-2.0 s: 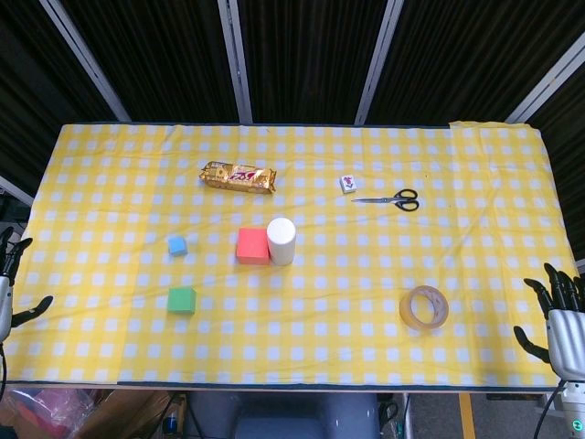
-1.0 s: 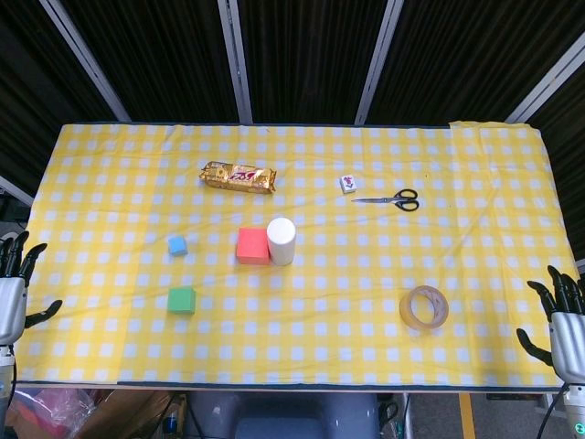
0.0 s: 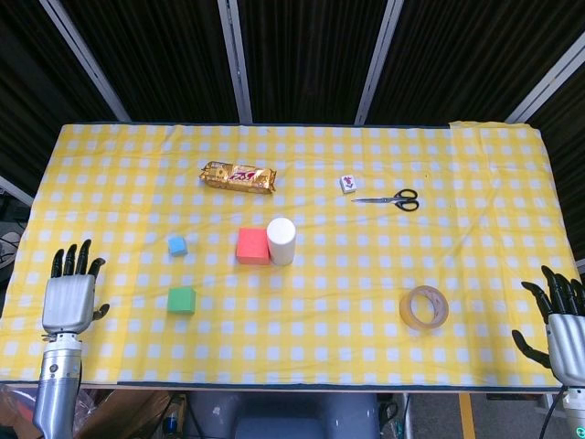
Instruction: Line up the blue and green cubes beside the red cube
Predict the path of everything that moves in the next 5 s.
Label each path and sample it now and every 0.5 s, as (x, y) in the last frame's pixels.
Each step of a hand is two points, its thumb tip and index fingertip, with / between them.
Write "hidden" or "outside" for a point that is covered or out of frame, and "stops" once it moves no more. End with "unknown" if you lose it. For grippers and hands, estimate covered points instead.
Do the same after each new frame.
green cube: (182, 301) (182, 301) (182, 301) (182, 301) (182, 301) (183, 299) (182, 299) (181, 296) (183, 294) (186, 294) (177, 281)
left robot hand: (108, 305)/(104, 261) (125, 310)/(123, 266) (149, 313)/(147, 272) (168, 317)/(167, 278) (172, 318)/(171, 279) (179, 315)/(175, 279) (181, 316)/(174, 283) (179, 311)/(172, 280) (182, 308)/(177, 279) (189, 308)/(185, 279) (181, 294)/(176, 265)
right robot hand: (514, 331)/(522, 283) (514, 331)/(523, 283) (512, 331)/(521, 283) (512, 329)/(520, 281) (511, 330)/(519, 282) (510, 329)/(518, 281) (511, 330)/(519, 282) (513, 332)/(521, 283) (520, 334)/(528, 287) (524, 338)/(533, 290) (524, 339)/(533, 291)

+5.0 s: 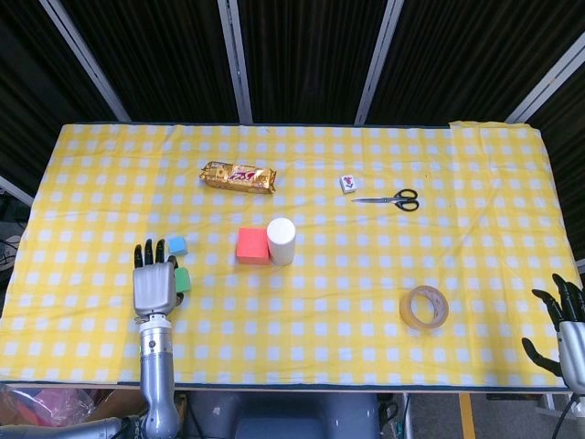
green cube: (177, 281) (187, 257) (190, 253) (200, 248) (195, 246) (199, 245) (212, 246) (223, 247) (227, 248) stops
left robot hand: (181, 294)/(176, 265) (188, 272)/(186, 241) (191, 268)/(191, 238) (201, 263)/(202, 233) (197, 260)/(199, 230) (200, 259)/(203, 229) (212, 260)/(215, 230) (224, 261)/(227, 231) (227, 262)/(229, 232) (229, 264)/(234, 234) (230, 265)/(235, 234)

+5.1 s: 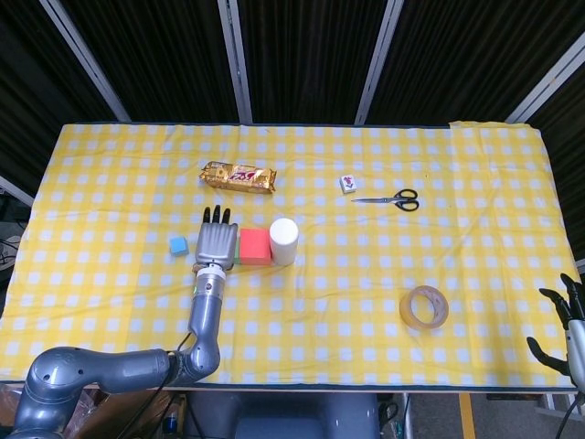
left robot hand: (230, 265)/(235, 234) (229, 265)/(233, 235) (231, 266)/(237, 236) (230, 266)/(236, 234) (229, 265)/(236, 226) (230, 265)/(238, 224) (230, 264)/(239, 224) (230, 263)/(239, 224) (229, 263)/(238, 224) (226, 261)/(234, 221) (189, 257)/(195, 218)

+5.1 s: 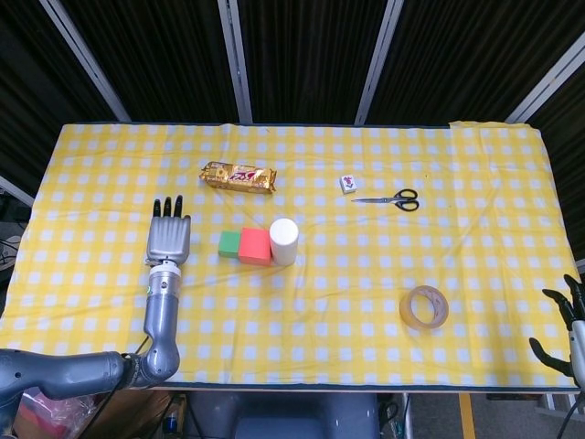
left robot hand: (182, 256)/(187, 217) (168, 261)/(172, 224) (157, 262)/(158, 222) (165, 260)/(161, 224) (173, 259)/(166, 223) (176, 257)/(169, 223) (181, 257)/(174, 224) (179, 256)/(173, 225) (182, 256)/(178, 227) stops
right robot hand: (531, 338)/(543, 291) (528, 338)/(539, 291) (525, 340)/(535, 292) (522, 340)/(531, 293) stops

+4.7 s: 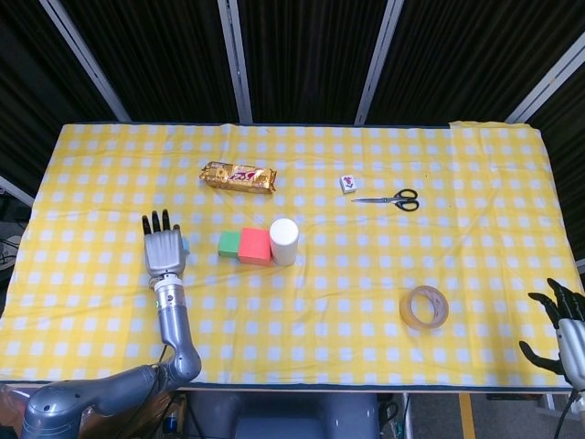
blue cube: (180, 246) (183, 245) (183, 236) (195, 228) (200, 228) (197, 233) (202, 238) (208, 240) (210, 241) stops
left robot hand: (181, 256)/(178, 230) (184, 255)/(181, 229) (183, 247)/(182, 221) (193, 240)/(195, 214) (198, 239)/(201, 215) (195, 244)/(198, 219) (200, 248)/(204, 223) (204, 251)/(209, 225) (206, 252)/(212, 225) (209, 253)/(215, 226) (210, 254)/(217, 225)

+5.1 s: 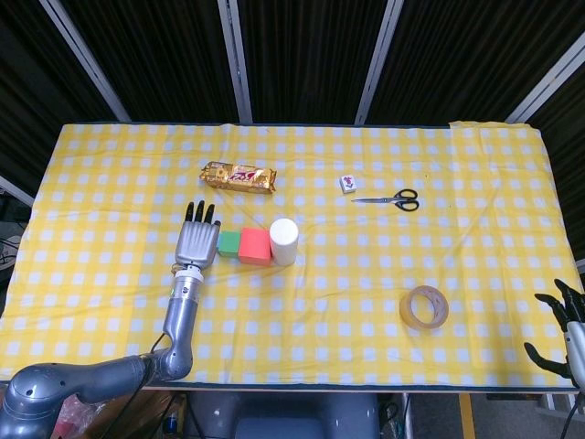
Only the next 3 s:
left robot hand: (210, 254)/(218, 225) (211, 255)/(219, 224) (211, 256)/(218, 225) (211, 257)/(218, 225) (211, 258)/(218, 223) (210, 258)/(216, 216) (186, 272)/(191, 226)

